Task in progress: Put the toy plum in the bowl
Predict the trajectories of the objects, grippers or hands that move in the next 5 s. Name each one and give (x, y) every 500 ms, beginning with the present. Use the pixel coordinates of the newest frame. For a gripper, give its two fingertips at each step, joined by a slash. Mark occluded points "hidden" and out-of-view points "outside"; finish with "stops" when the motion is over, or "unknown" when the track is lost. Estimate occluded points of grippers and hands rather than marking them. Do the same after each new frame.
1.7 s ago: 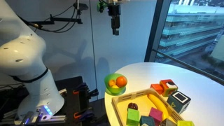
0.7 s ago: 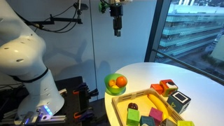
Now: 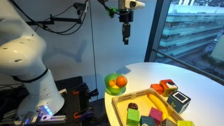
gripper: (126, 45)/(125, 42) (131, 56)/(129, 51) (137, 65)/(131, 59) (139, 67)/(132, 61) (139, 67)/(132, 61) (141, 74)/(134, 66) (142, 85)/(134, 75) (139, 95)/(129, 83) (140, 102)/(130, 89) (142, 105)/(130, 93) (142, 104)/(130, 93)

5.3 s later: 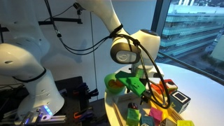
gripper: (141, 104)/(128, 93) (140, 105)/(127, 95) (140, 110)/(126, 100) (138, 110)/(125, 100) (136, 109)/(129, 104) (134, 107)/(133, 106) (138, 109)/(131, 104) (142, 111)/(128, 101) (142, 113)/(128, 102) (140, 113)/(126, 102) (137, 114)/(124, 103)

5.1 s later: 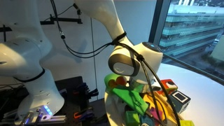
dark purple toy plum: (129, 109) (130, 109) (130, 109) (130, 110) (130, 110) (131, 110) (131, 109) (132, 107) (134, 102) (132, 93) (127, 84)
gripper: (137, 115)/(124, 103) (136, 116)/(122, 104) (136, 116)/(122, 104) (136, 116)/(123, 104) (137, 115)/(123, 104) (137, 116)/(124, 104) (135, 114)/(127, 107) (137, 114)/(129, 106) (139, 108)/(131, 100) (137, 97)/(130, 90) (130, 87)/(123, 80)

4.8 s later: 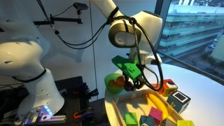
dark purple toy plum: (129, 86) (123, 80) (119, 75) (116, 76) (114, 77) (113, 78) (112, 81) (111, 84) stops
gripper: (133, 91)/(126, 84) (127, 82)/(121, 76) (121, 78)/(115, 72) (118, 77)/(112, 72) (114, 80)/(109, 75) (116, 80)/(111, 75) (115, 82)/(110, 77) (114, 85)/(107, 76) (118, 89)/(110, 80) (125, 89)/(116, 80) (125, 83)/(117, 74)

